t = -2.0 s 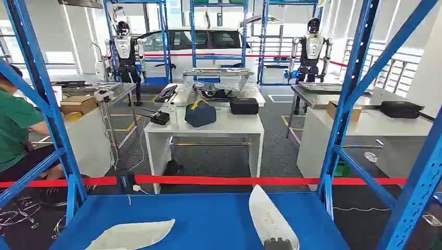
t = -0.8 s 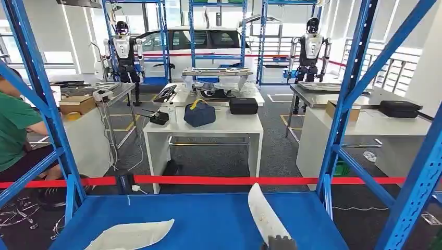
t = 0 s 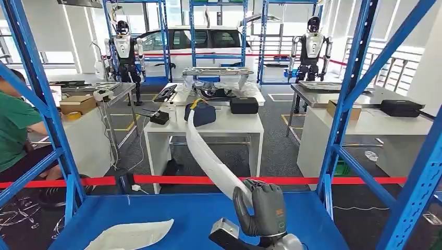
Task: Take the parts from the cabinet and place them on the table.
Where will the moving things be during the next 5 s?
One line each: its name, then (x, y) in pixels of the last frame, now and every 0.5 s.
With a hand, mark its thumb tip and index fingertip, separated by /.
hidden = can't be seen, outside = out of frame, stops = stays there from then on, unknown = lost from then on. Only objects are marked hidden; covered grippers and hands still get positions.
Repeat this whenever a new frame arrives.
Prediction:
curved white plastic part: (214, 166) (209, 173) (205, 173) (206, 176) (224, 183) (231, 174) (239, 175) (243, 175) (227, 175) (211, 175) (201, 174)
right robot hand: (237, 188)/(244, 182) (233, 196)/(240, 188) (231, 198)/(238, 190) (233, 201)/(240, 193) (248, 203)/(255, 196) (255, 194)/(261, 187) (260, 195)/(267, 189) (261, 196)/(268, 191) (247, 197)/(254, 190) (233, 198)/(240, 190) (227, 200)/(233, 192)

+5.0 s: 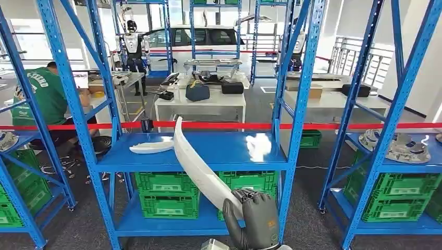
curved white plastic part: (201, 174) (192, 176) (187, 183) (190, 185) (192, 187) (194, 189) (195, 191) (195, 192) (196, 189) (196, 185) (198, 180)
right robot hand: (227, 200)/(233, 192) (219, 199)/(225, 191) (214, 203)/(221, 194) (217, 205)/(223, 197) (220, 207)/(226, 199) (222, 210)/(228, 202) (223, 214)/(229, 205) (224, 215)/(230, 206) (225, 211)/(232, 202) (225, 208)/(231, 199) (228, 205)/(234, 196)

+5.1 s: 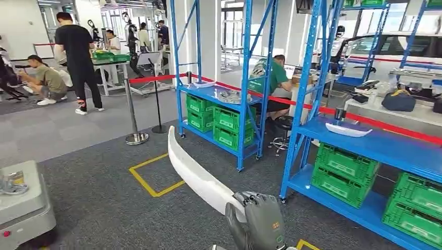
curved white plastic part: (199, 179) (198, 173) (203, 171) (202, 169) (204, 174) (204, 173) (201, 172) (206, 177) (208, 173) (214, 169) (220, 169)
right robot hand: (229, 204)/(235, 195) (230, 200)/(236, 191) (235, 197)/(242, 188) (235, 197)/(241, 188) (236, 203)/(243, 194) (236, 200)/(243, 191) (232, 198)/(239, 189) (235, 203)/(241, 194) (239, 201)/(244, 193) (243, 200)/(249, 191) (250, 200)/(256, 191)

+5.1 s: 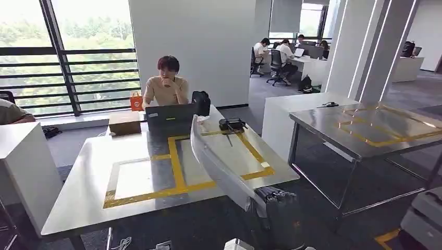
curved white plastic part: (221, 169) (228, 164) (232, 165) (231, 167) (227, 169) (226, 166) (223, 165) (222, 164) (223, 168) (223, 171) (222, 174)
right robot hand: (251, 200)/(257, 191) (257, 196)/(263, 187) (260, 196)/(265, 187) (259, 197)/(265, 188) (257, 198)/(262, 189) (255, 197)/(261, 188) (252, 195)/(259, 186) (251, 194)/(258, 185) (251, 196)/(258, 188) (251, 197)/(257, 190) (250, 199)/(256, 191)

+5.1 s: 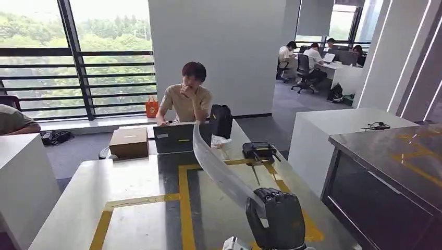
curved white plastic part: (222, 175) (222, 168) (233, 181) (246, 212) (243, 219) (249, 222) (244, 219) (237, 211) (238, 199) (236, 188) (239, 180)
right robot hand: (249, 199)/(256, 191) (243, 185)/(250, 178) (244, 186)/(252, 179) (252, 212)/(260, 202) (243, 223)/(253, 203) (245, 194)/(253, 166) (257, 165)/(269, 134) (266, 152)/(281, 119) (280, 176)/(300, 131) (348, 213)/(376, 167) outside

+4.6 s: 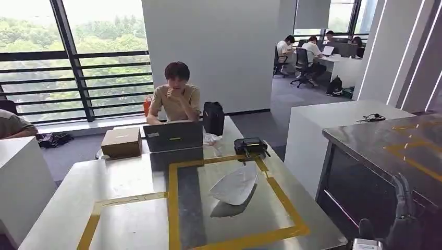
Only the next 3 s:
curved white plastic part: (235, 186) (237, 177) (229, 166) (235, 159) (226, 151) (230, 144) (225, 136)

